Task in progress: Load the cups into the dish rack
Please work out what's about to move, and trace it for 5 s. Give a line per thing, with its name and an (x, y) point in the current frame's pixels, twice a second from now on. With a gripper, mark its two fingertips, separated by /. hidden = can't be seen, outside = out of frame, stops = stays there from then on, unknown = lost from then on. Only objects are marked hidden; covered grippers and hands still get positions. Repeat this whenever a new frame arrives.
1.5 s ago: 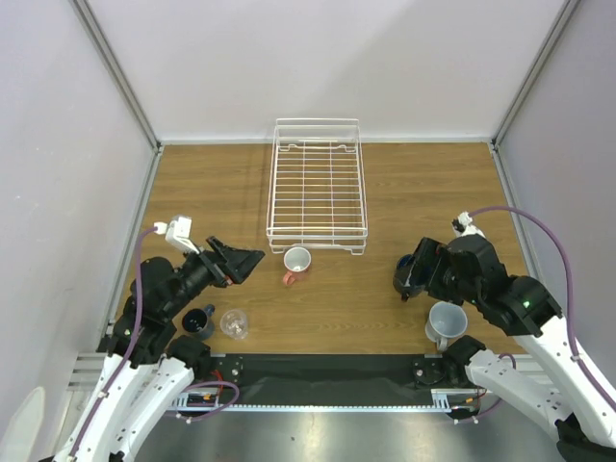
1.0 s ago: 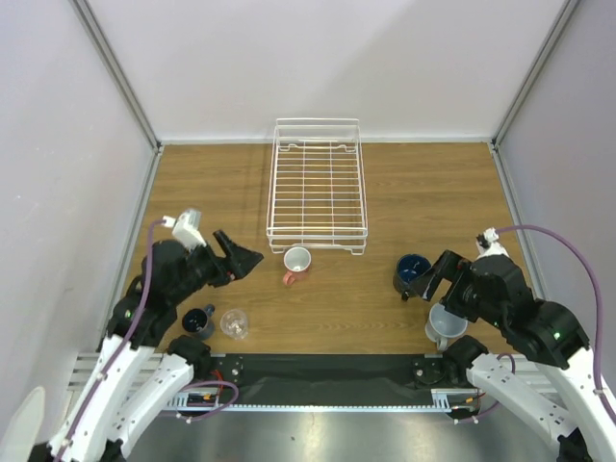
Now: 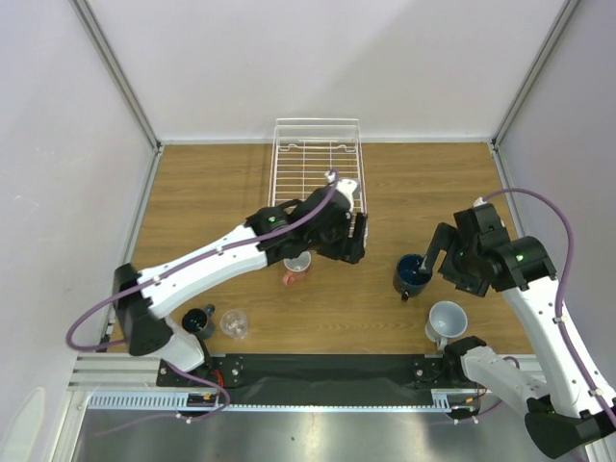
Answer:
large dark blue mug: (412, 275) (412, 275) (412, 275) (412, 275) (409, 266) (389, 227) (368, 195) (356, 199) (348, 198) (348, 195) (346, 194)
robot's left gripper: (338, 246)/(363, 253) (339, 253)/(366, 263) (329, 247)/(361, 259) (319, 247)/(350, 258) (309, 239)/(340, 243) (337, 229)/(353, 216) (348, 221)/(344, 206) (351, 226)/(347, 216) (354, 230)/(352, 223) (357, 230)/(356, 226) (355, 229)/(355, 228)
robot's right gripper: (423, 269)/(457, 285) (435, 274)/(460, 288) (426, 270)/(443, 279) (422, 274)/(434, 280) (424, 275)/(426, 276) (400, 204)/(402, 205) (369, 194)/(369, 194) (355, 199)/(356, 199) (350, 199)/(351, 199) stops

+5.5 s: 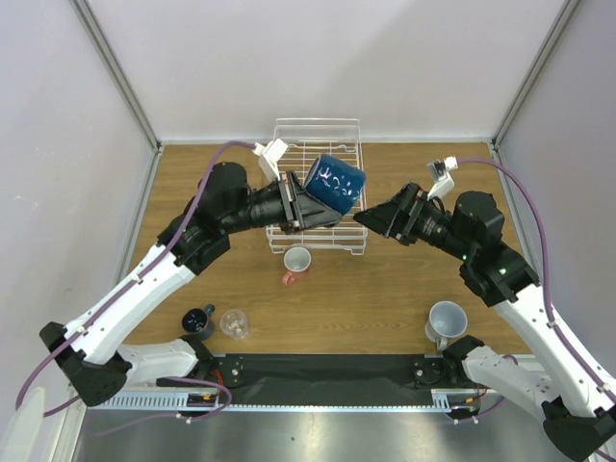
large dark blue mug: (334, 185) (326, 158) (317, 146) hidden (297, 150) (295, 149) (295, 149) hidden hidden hidden (295, 146)
robot's left gripper: (339, 217)/(340, 216) (322, 183)/(325, 183) (312, 158)/(315, 158) (294, 168)/(298, 167) (296, 163)/(299, 163) (292, 167)/(295, 167) (291, 168)/(296, 168) (289, 164)/(305, 162) (287, 157)/(311, 152) (286, 168)/(313, 163) (287, 202)/(314, 200)
robot's right gripper: (355, 215)/(370, 221) (394, 252)/(416, 261) (409, 240)/(438, 248) (431, 229)/(460, 241) (430, 233)/(457, 244) (432, 235)/(458, 248) (432, 234)/(458, 247) (432, 233)/(458, 247) (431, 233)/(456, 247) (437, 254)/(463, 273) (439, 284)/(461, 302)

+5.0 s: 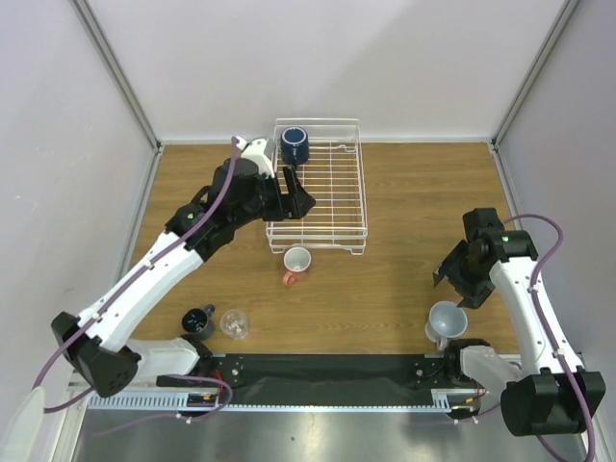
pale grey footed mug: (446, 323) (446, 323) (446, 312) (436, 285) (414, 248) (403, 211) (392, 187) (390, 182) (383, 184) (382, 189) (381, 189)
robot's left gripper: (287, 203)/(314, 201) (311, 195)/(336, 194) (311, 198)/(337, 197) (319, 201)/(344, 198) (344, 195)/(361, 187) (348, 190)/(364, 185) (346, 177)/(357, 192) (354, 183)/(365, 202) (371, 200)/(381, 215) (377, 202)/(383, 214) (382, 209)/(386, 219)
robot's right gripper: (438, 286)/(460, 304) (429, 294)/(446, 311) (436, 314)/(439, 317) (424, 279)/(427, 282) (407, 246)/(409, 249) (401, 195)/(402, 198) (398, 170)/(397, 174) (397, 164)/(395, 168) (389, 165)/(387, 170) (388, 172)/(386, 177) (387, 172)/(385, 176)

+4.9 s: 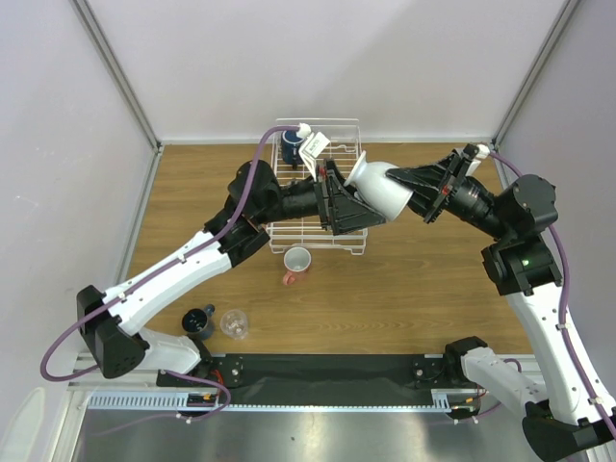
pale grey footed mug: (381, 189) (383, 188) (375, 182) (351, 158) (347, 158) (334, 144) (337, 141) hidden hidden hidden hidden
robot's left gripper: (381, 206)/(386, 217) (383, 214)/(384, 216) (379, 218)/(380, 219) (350, 186)/(353, 187) (336, 179)/(339, 180) (327, 164)/(330, 164) (330, 154)/(333, 154) (322, 159)/(325, 159) (318, 167)/(321, 167) (316, 166)/(323, 166) (316, 165)/(329, 164)
robot's right gripper: (387, 171)/(385, 176) (391, 169)/(389, 173) (395, 174)/(383, 199) (412, 201)/(409, 229) (418, 219)/(419, 246) (422, 195)/(425, 221) (419, 196)/(423, 222) (422, 193)/(425, 218) (429, 193)/(431, 219) stops

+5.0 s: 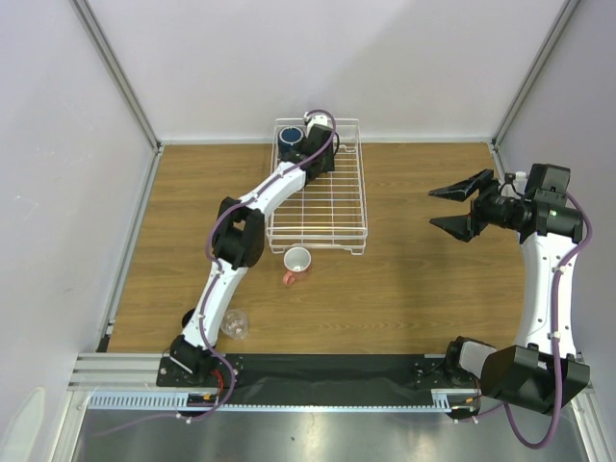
pink mug: (296, 265) (296, 265) (296, 265) (296, 265) (296, 265) (296, 265) (296, 265) (300, 268) (312, 278) (328, 287) (356, 237)
robot's left gripper: (316, 164)/(328, 163) (313, 167)/(331, 166) (305, 167)/(327, 165) (259, 206)/(285, 203) (244, 227)/(269, 223) (240, 232)/(266, 228) (243, 234)/(269, 230) (241, 239)/(267, 236) (245, 241)/(270, 237) (265, 247)/(286, 242) (295, 252)/(306, 245)
robot's right gripper: (431, 193)/(432, 219) (424, 194)/(426, 220) (417, 199)/(421, 223) (363, 230)/(378, 247) (313, 259)/(332, 269) (308, 261)/(325, 268) (305, 267)/(319, 272) (309, 271)/(314, 272) (319, 281)/(322, 282) (336, 288)/(339, 289) (367, 236)/(369, 237)

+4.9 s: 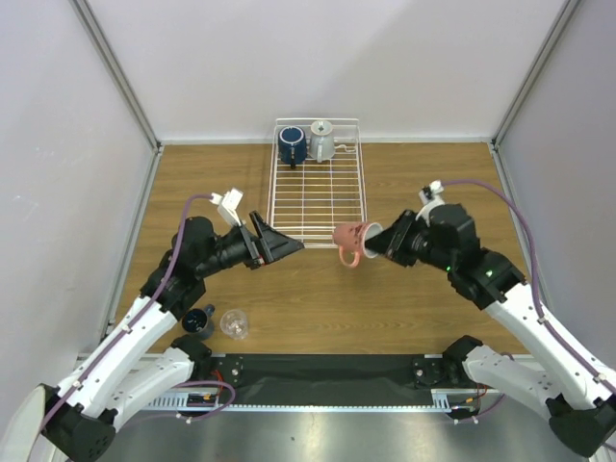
pink mug: (357, 241) (351, 221) (344, 216) (342, 213) (343, 209) (345, 207) (353, 207) (345, 183) (336, 172) hidden hidden
robot's left gripper: (289, 250)/(303, 244) (322, 247)/(326, 237) (342, 234)/(342, 220) (350, 228)/(349, 217) (352, 223)/(351, 220) (352, 223)/(351, 221) (356, 225)/(357, 223) (347, 201)/(350, 201) (327, 186)/(331, 187) (340, 173)/(344, 174) (337, 163)/(340, 164)
robot's right gripper: (365, 244)/(367, 245) (359, 222)/(360, 223) (349, 215)/(350, 215) (346, 214)/(347, 214) (348, 208)/(349, 209) (348, 212)/(353, 215) (363, 221)/(373, 228) (386, 244)/(399, 251) (402, 249)/(419, 256) (424, 227)/(445, 235) (433, 242)/(455, 250)

